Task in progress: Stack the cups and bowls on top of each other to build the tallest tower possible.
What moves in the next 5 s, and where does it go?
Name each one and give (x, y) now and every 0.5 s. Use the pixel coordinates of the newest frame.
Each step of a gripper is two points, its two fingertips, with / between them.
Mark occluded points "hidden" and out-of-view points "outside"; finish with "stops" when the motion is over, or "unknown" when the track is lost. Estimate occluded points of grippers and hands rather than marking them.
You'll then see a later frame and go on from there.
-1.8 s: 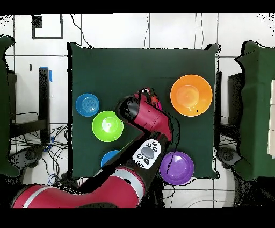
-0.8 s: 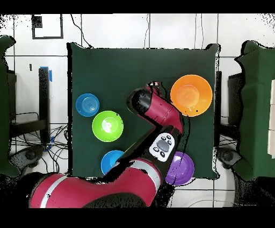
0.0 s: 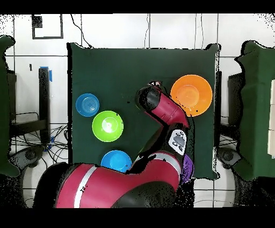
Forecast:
gripper: (159, 86)/(160, 94) (155, 86)/(156, 94) (154, 86)/(155, 94) (153, 85)/(154, 93) (147, 87)/(149, 95) (145, 90)/(148, 98) (145, 89)/(148, 97) (143, 90)/(146, 98) (144, 94)/(147, 101) (149, 95)/(152, 103) (152, 95)/(156, 102)

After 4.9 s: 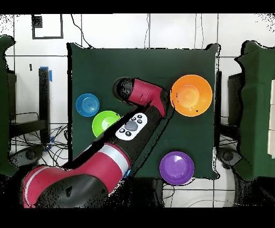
pink cup: hidden (156, 111) (157, 111) (157, 111) (158, 109) (159, 106) (159, 105) hidden (160, 105) stops
gripper: (152, 95)/(156, 102) (152, 95)/(155, 102) (152, 95)/(155, 102) (151, 95)/(155, 102) (150, 94)/(154, 101) (147, 93)/(151, 100) (144, 92)/(148, 99) (144, 95)/(148, 103) (144, 106)/(147, 113) (135, 110)/(138, 118) (128, 112)/(128, 120)

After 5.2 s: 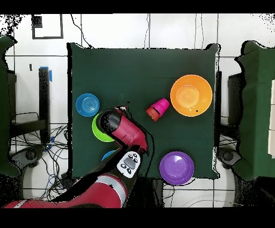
green bowl: (108, 126) (104, 128) (104, 128) (104, 127) (104, 127) (104, 127) (104, 127) (106, 130) (115, 143) (117, 156) (116, 181)
bright blue bowl: (116, 165) (116, 165) (116, 165) (116, 165) (116, 165) (116, 165) (116, 165) (117, 166) (118, 173) (120, 183) hidden
gripper: (126, 113)/(127, 121) (122, 115)/(122, 123) (121, 115)/(120, 123) (123, 115)/(123, 123) (126, 113)/(125, 121) (124, 111)/(123, 119) (117, 120)/(114, 127) (118, 131)/(116, 138) (120, 149)/(119, 156) (116, 171)/(115, 178) (106, 196)/(108, 202)

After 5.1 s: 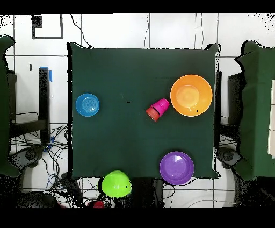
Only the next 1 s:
gripper: (105, 196)/(107, 202) (70, 210)/(74, 211) outside

